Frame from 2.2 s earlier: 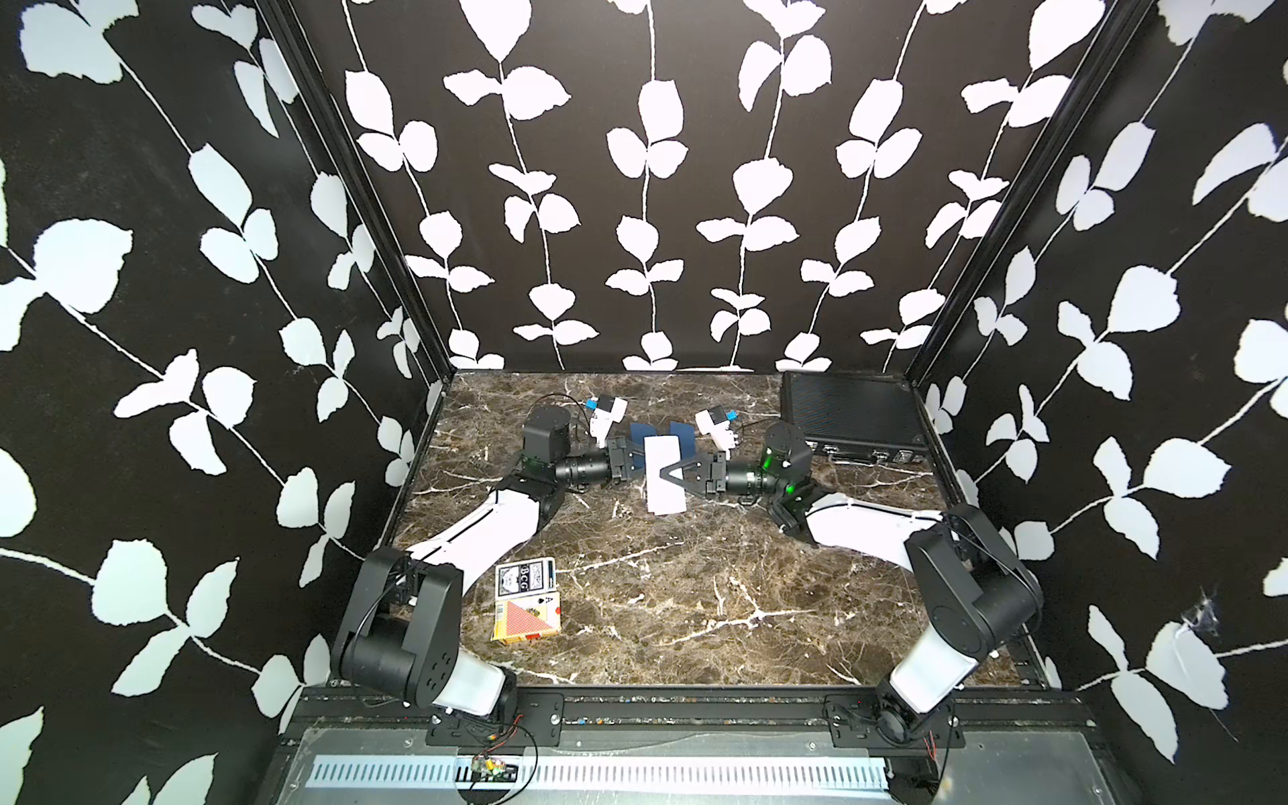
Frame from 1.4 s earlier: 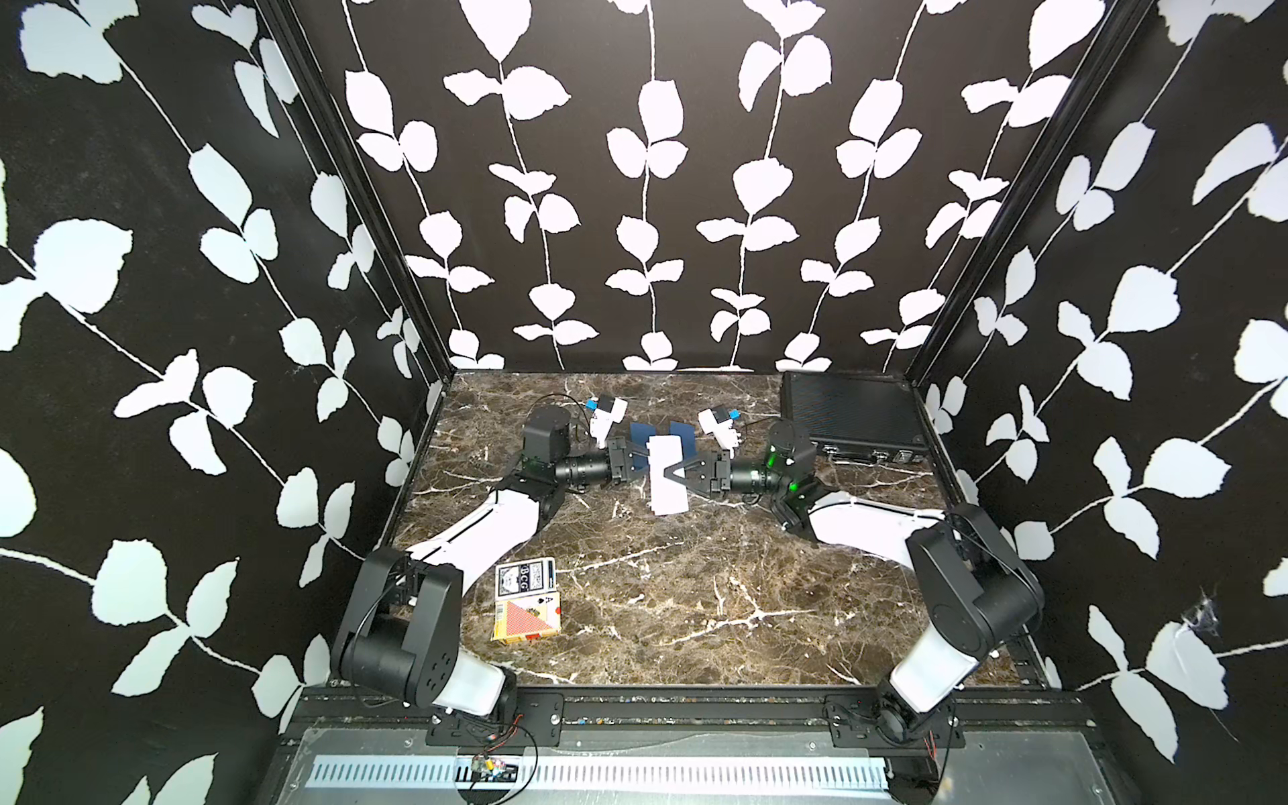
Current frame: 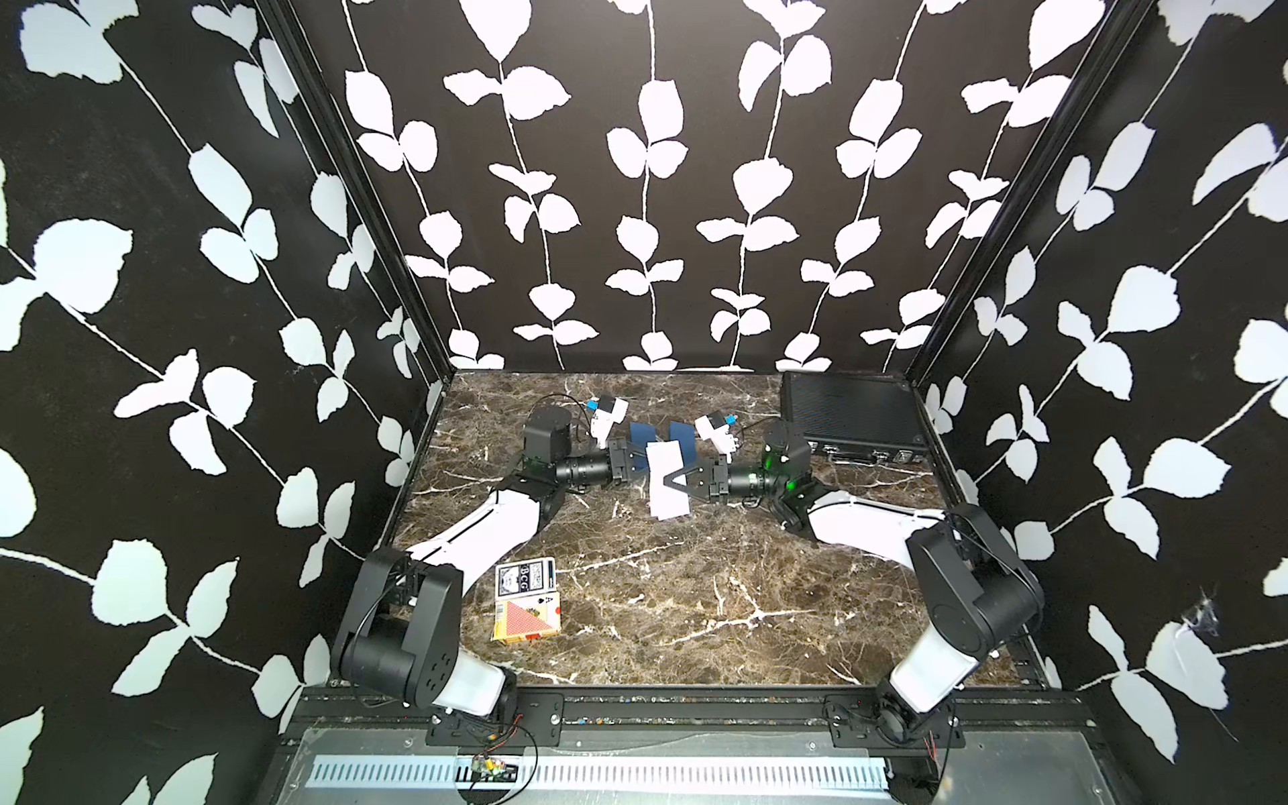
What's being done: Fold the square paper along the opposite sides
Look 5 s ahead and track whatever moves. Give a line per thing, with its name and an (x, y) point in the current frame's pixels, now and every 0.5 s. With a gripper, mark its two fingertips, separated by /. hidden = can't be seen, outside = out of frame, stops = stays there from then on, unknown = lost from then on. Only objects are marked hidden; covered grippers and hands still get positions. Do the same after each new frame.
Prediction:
folded white paper: (666, 479) (666, 479) (666, 479) (664, 479) (664, 478) (664, 475) (666, 475) (666, 477) (668, 487) (680, 551) (674, 553)
robot's left gripper: (663, 459)/(663, 459) (662, 458)/(662, 458) (661, 460)/(661, 460) (660, 461)/(660, 461) (658, 461)/(659, 461) (613, 447)/(633, 440) (646, 471)/(665, 461) (657, 461)/(658, 461) (662, 471)/(662, 471) (680, 534)/(680, 534) (671, 539)/(671, 539)
robot's right gripper: (665, 481)/(665, 483) (664, 479)/(665, 481) (664, 479)/(665, 481) (661, 478)/(662, 479) (662, 478)/(662, 478) (663, 475)/(663, 475) (663, 475)/(663, 475) (664, 477)/(664, 477) (708, 477)/(714, 473) (711, 538)/(717, 530) (680, 553)/(681, 553)

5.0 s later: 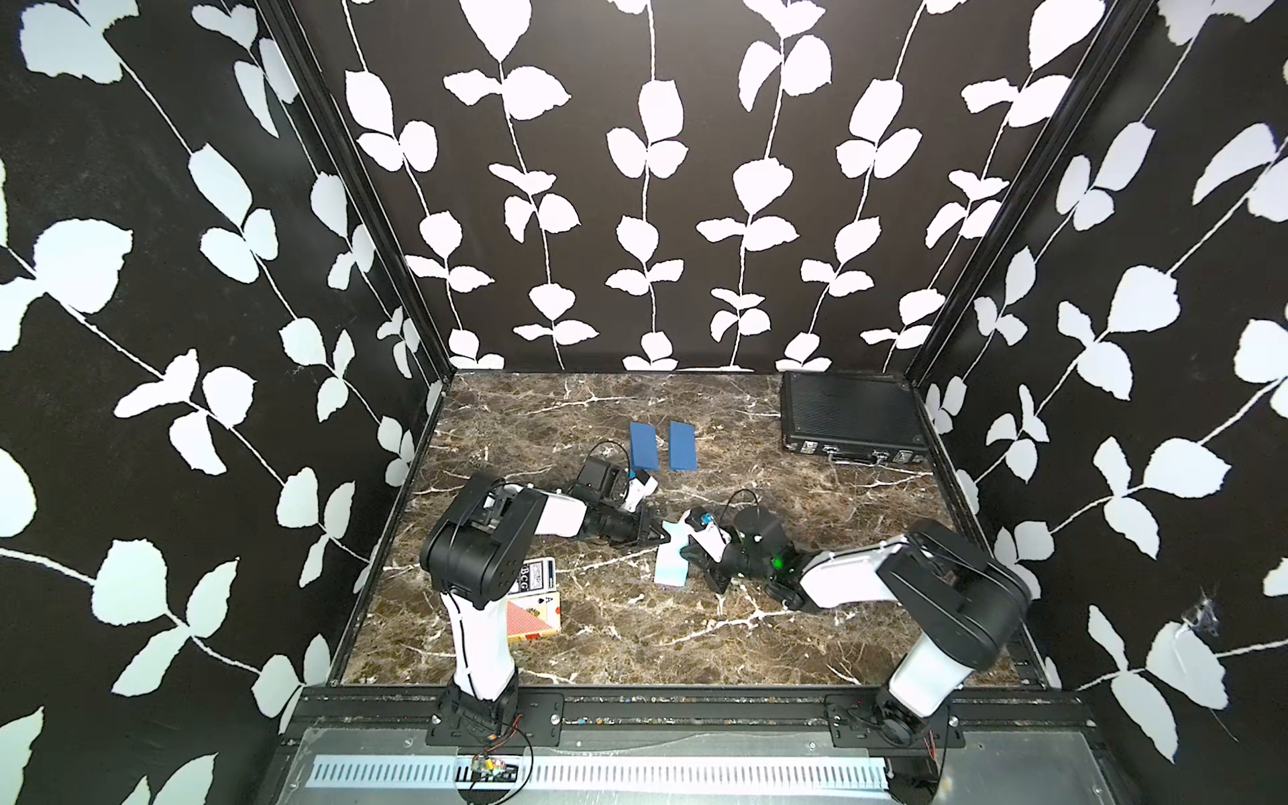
robot's right gripper: (681, 553)/(681, 553) (669, 555)/(669, 555) (672, 562)/(672, 562) (678, 574)/(678, 574) (692, 562)/(692, 562) (671, 541)/(671, 541) (664, 530)/(664, 530) (676, 524)/(676, 524) (672, 525)/(672, 525) (667, 561)/(667, 561) (666, 561)/(666, 561)

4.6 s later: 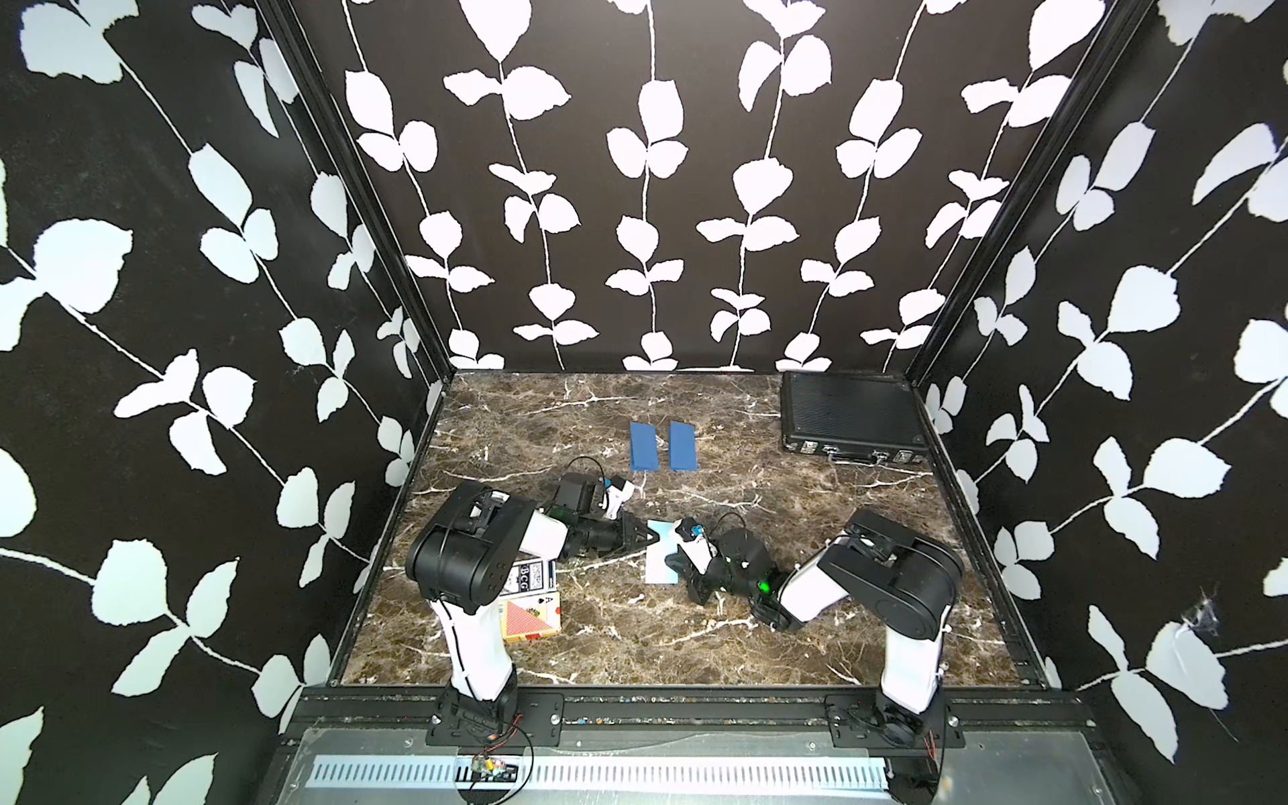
robot's right gripper: (666, 560)/(666, 560) (665, 561)/(665, 561) (672, 567)/(672, 567) (673, 579)/(673, 579) (675, 592)/(675, 592) (679, 532)/(679, 532) (664, 529)/(664, 529) (673, 525)/(673, 525) (680, 520)/(680, 520) (662, 523)/(662, 523) (677, 520)/(677, 520)

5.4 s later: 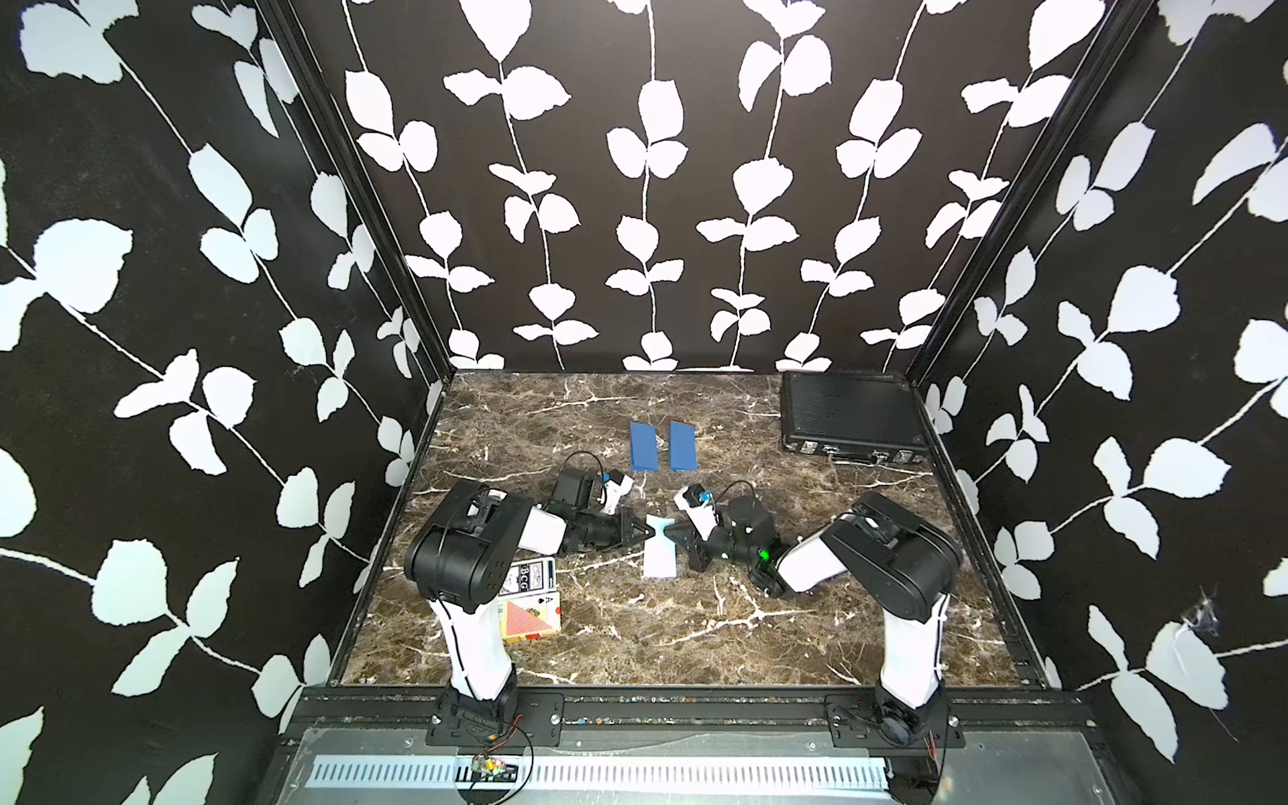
robot's right gripper: (665, 531)/(665, 531) (665, 557)/(665, 557) (663, 580)/(663, 580) (669, 542)/(669, 542) (660, 557)/(660, 557) (657, 566)/(657, 566) (658, 577)/(658, 577) (668, 586)/(668, 586) (661, 518)/(661, 518) stops

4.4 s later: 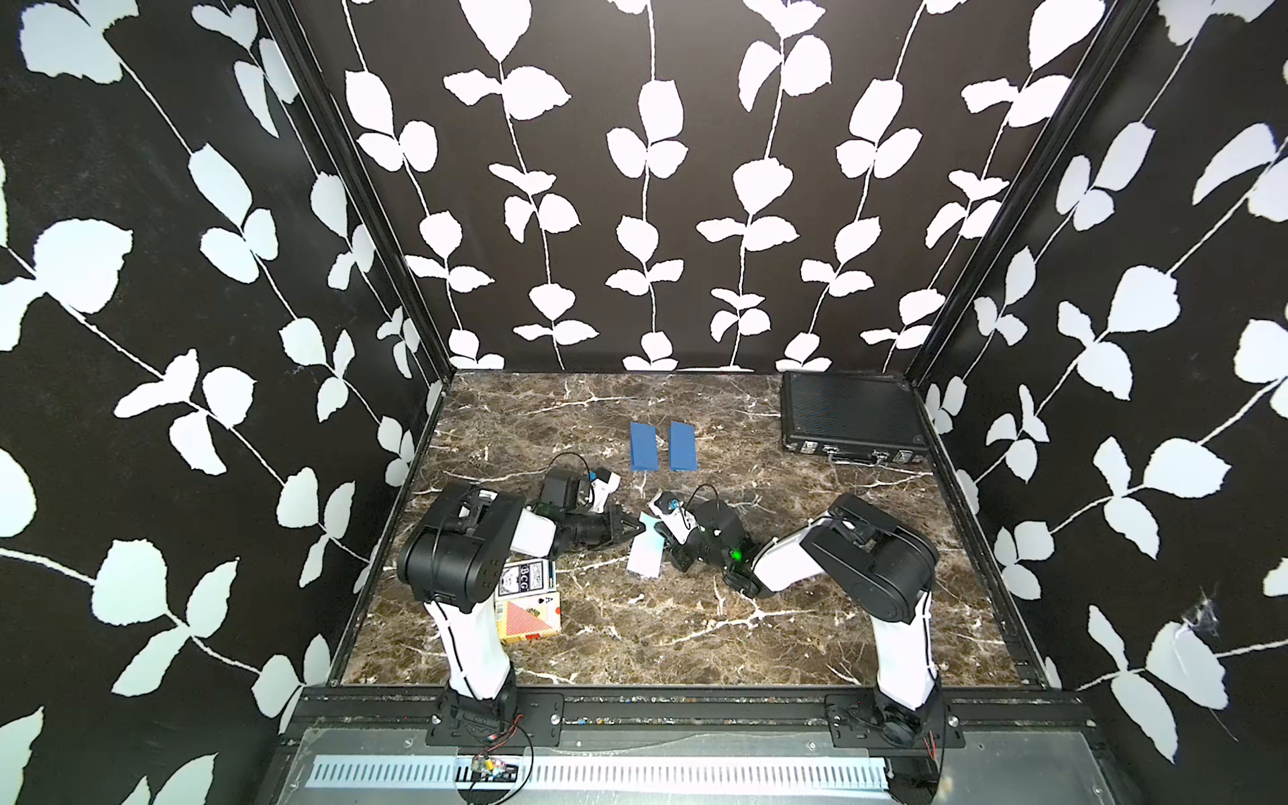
folded white paper: (648, 545) (647, 545) (647, 545) (646, 545) (653, 524) (659, 502) (664, 485) (664, 485) (664, 487) (667, 495) (680, 498)
robot's left gripper: (643, 531)/(643, 531) (642, 532)/(642, 532) (642, 532)/(642, 532) (642, 530)/(642, 530) (652, 492)/(652, 492) (658, 471)/(658, 471) (658, 470)/(658, 470) (658, 470)/(658, 470) (658, 472)/(658, 472) (657, 473)/(657, 473) (643, 474)/(655, 463)
robot's right gripper: (657, 527)/(657, 527) (663, 523)/(663, 523) (667, 522)/(667, 522) (687, 527)/(687, 527) (674, 520)/(684, 524) (683, 504)/(690, 514) (680, 501)/(682, 505) (679, 501)/(680, 504) (677, 502)/(678, 504) (678, 506)/(678, 506) (700, 490)/(700, 490)

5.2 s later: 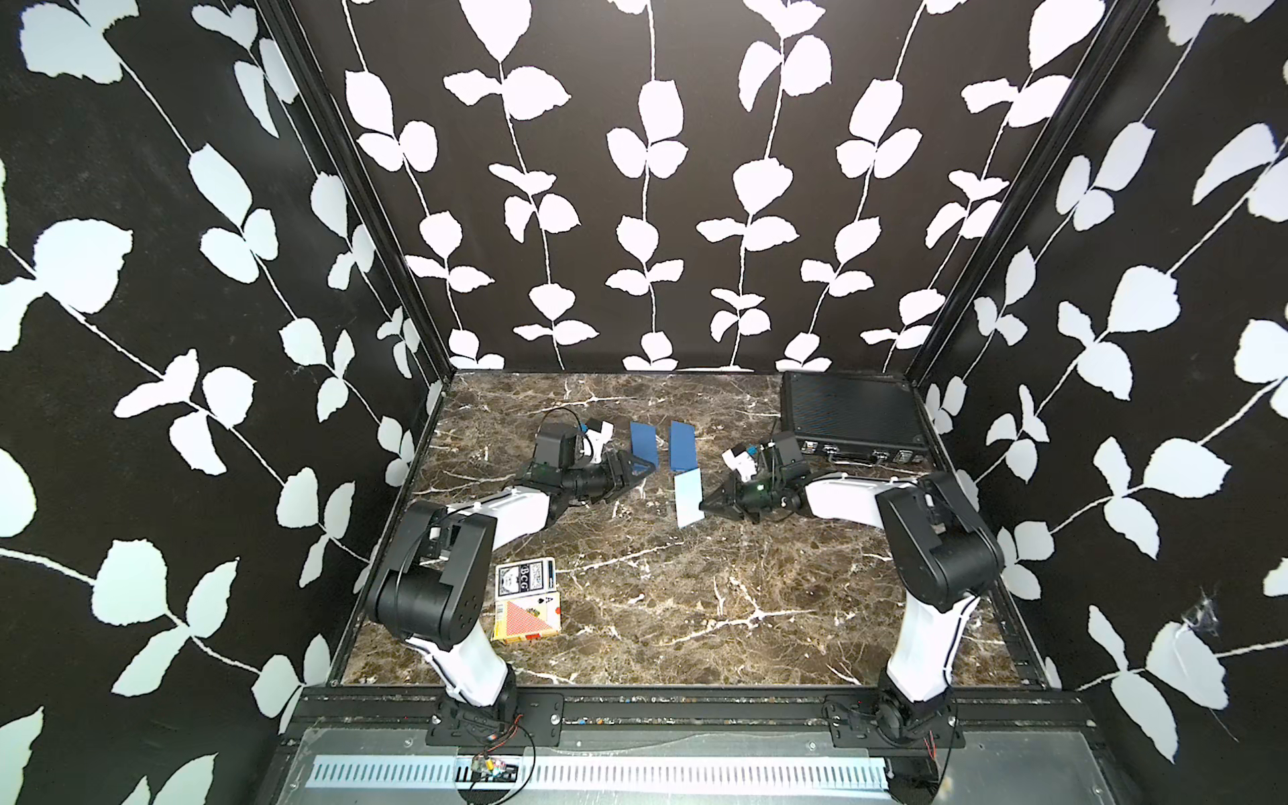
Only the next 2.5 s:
robot's left gripper: (641, 478)/(654, 467) (639, 480)/(653, 469) (639, 480)/(653, 469) (622, 479)/(648, 466) (519, 478)/(567, 476) (508, 478)/(553, 481)
robot's right gripper: (700, 505)/(700, 505) (701, 516)/(701, 516) (698, 528)/(703, 531) (711, 505)/(726, 510) (806, 477)/(850, 474) (834, 486)/(883, 487)

